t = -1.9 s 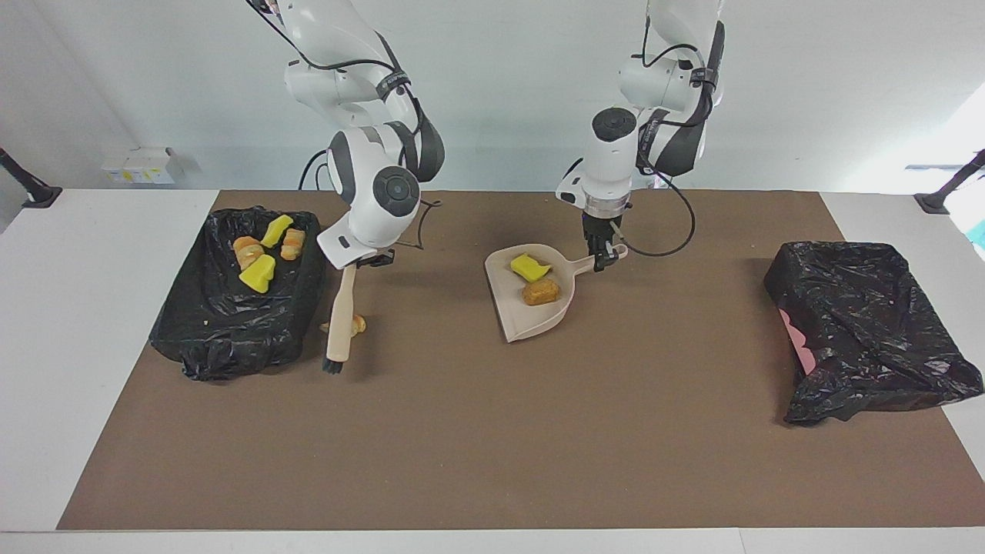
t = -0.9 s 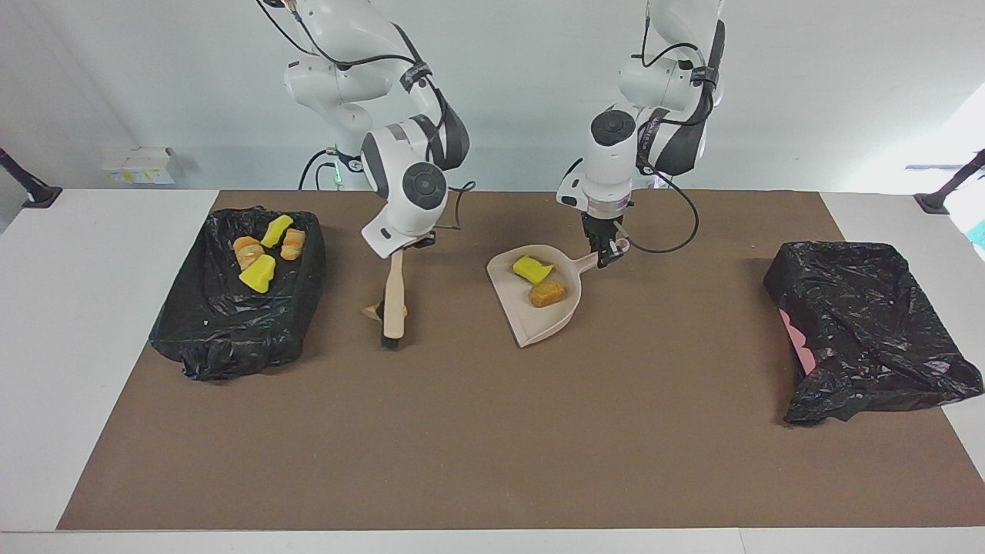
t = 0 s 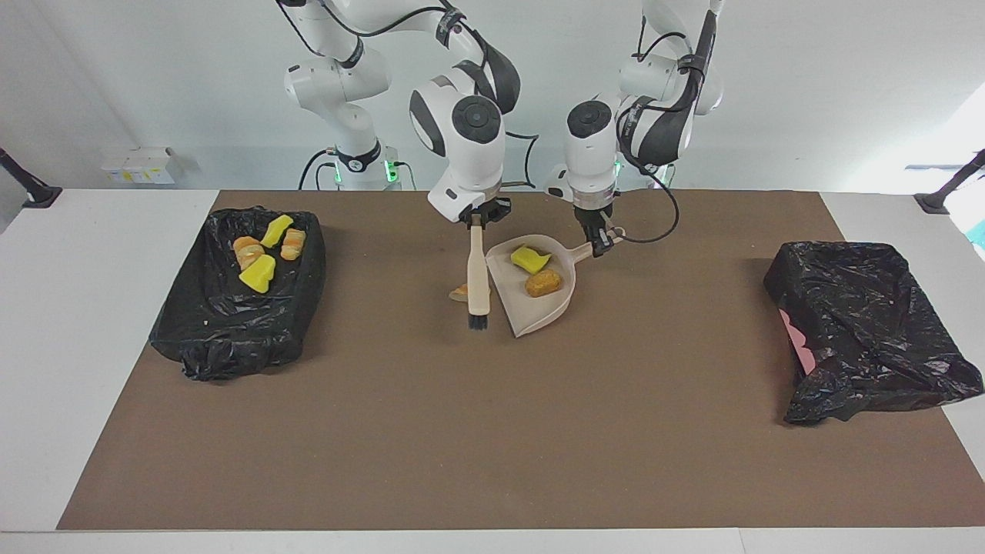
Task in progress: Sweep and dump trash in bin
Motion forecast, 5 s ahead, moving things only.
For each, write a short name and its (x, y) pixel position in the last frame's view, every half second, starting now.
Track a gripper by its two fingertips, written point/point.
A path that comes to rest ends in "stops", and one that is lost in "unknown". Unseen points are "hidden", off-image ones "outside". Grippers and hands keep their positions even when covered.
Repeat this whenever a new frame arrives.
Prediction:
beige hand brush: (477, 277) (426, 304) (467, 278) (490, 263) (481, 260) (490, 223) (505, 209) stops
beige dustpan: (534, 280) (527, 279) (526, 279) (530, 285) (553, 304) (604, 317) (669, 320) (756, 304) (835, 288) (896, 283) (926, 288)
small striped croissant: (469, 292) (471, 291) (490, 285) (516, 288) (533, 306) (584, 316) (648, 317) (737, 303) (815, 288) (869, 284) (876, 301)
yellow sponge piece: (529, 259) (522, 257) (522, 257) (524, 263) (546, 281) (598, 293) (657, 293) (741, 277) (821, 263) (877, 260) (887, 269)
golden brown nugget: (543, 283) (534, 282) (534, 282) (544, 290) (568, 311) (621, 327) (686, 331) (775, 314) (856, 296) (916, 291) (916, 312)
robot's left gripper: (592, 247)/(597, 256) (585, 249)/(590, 258) (585, 249)/(590, 259) (587, 258)/(592, 268) (611, 278)/(616, 288) (670, 295)/(677, 307) (739, 301)/(747, 314) (823, 284)/(833, 297) (919, 257)/(931, 268) outside outside
robot's right gripper: (468, 228)/(480, 228) (412, 253)/(423, 251) (444, 230)/(454, 228) (471, 215)/(482, 212) (463, 211)/(474, 208) (473, 175)/(484, 174) (492, 168)/(502, 167) (510, 174)/(520, 174) (506, 173)/(516, 173) (507, 174)/(516, 173) (504, 181)/(519, 180)

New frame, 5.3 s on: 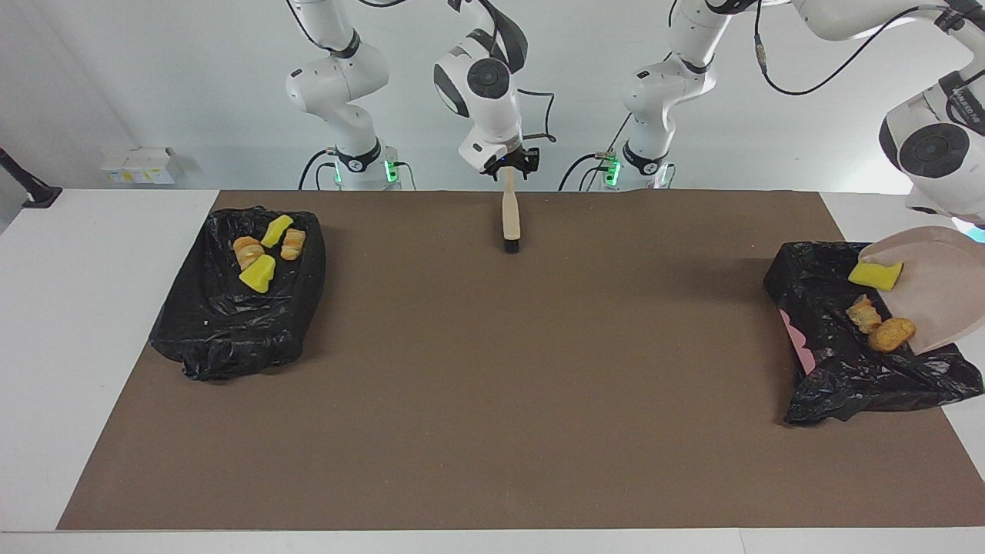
beige dustpan: (936, 286) (954, 245) (877, 274) (771, 301) (681, 314) (603, 330) (533, 356) stops
robot's left gripper: outside outside (939, 196)/(957, 205) (795, 227)/(812, 232) (672, 239)/(688, 240) (575, 263)/(590, 263) (518, 294)/(534, 294) (543, 304)/(586, 300) (655, 313)/(701, 310) (731, 270)/(780, 272) (744, 228)/(796, 229)
robot's right gripper: (497, 178)/(524, 177) (438, 171)/(474, 169) (374, 170)/(423, 169) (348, 173)/(399, 173) (301, 178)/(354, 181) (284, 183)/(338, 187) (261, 183)/(314, 188) stops

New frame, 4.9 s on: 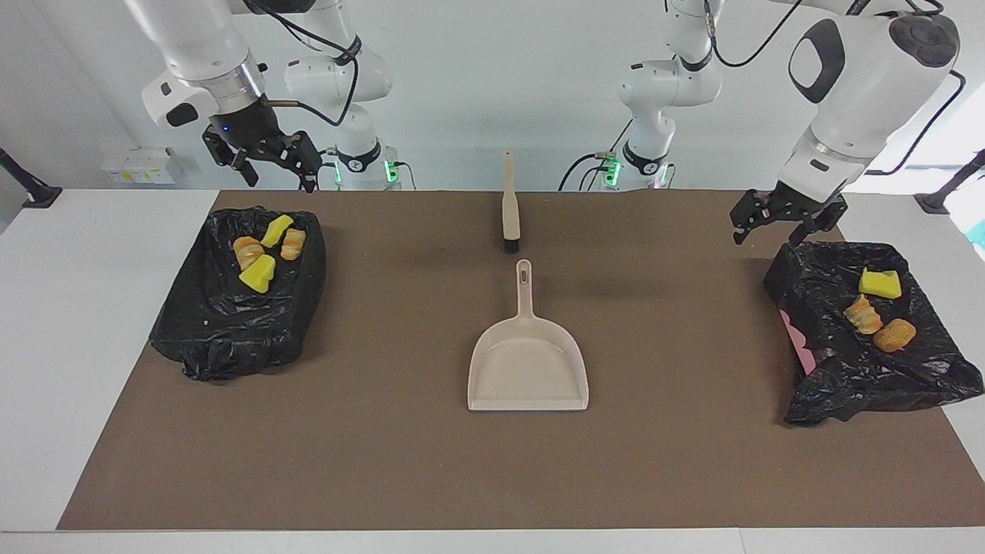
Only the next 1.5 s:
robot's left gripper: (740, 241)/(792, 243) (747, 217)/(802, 218) stops

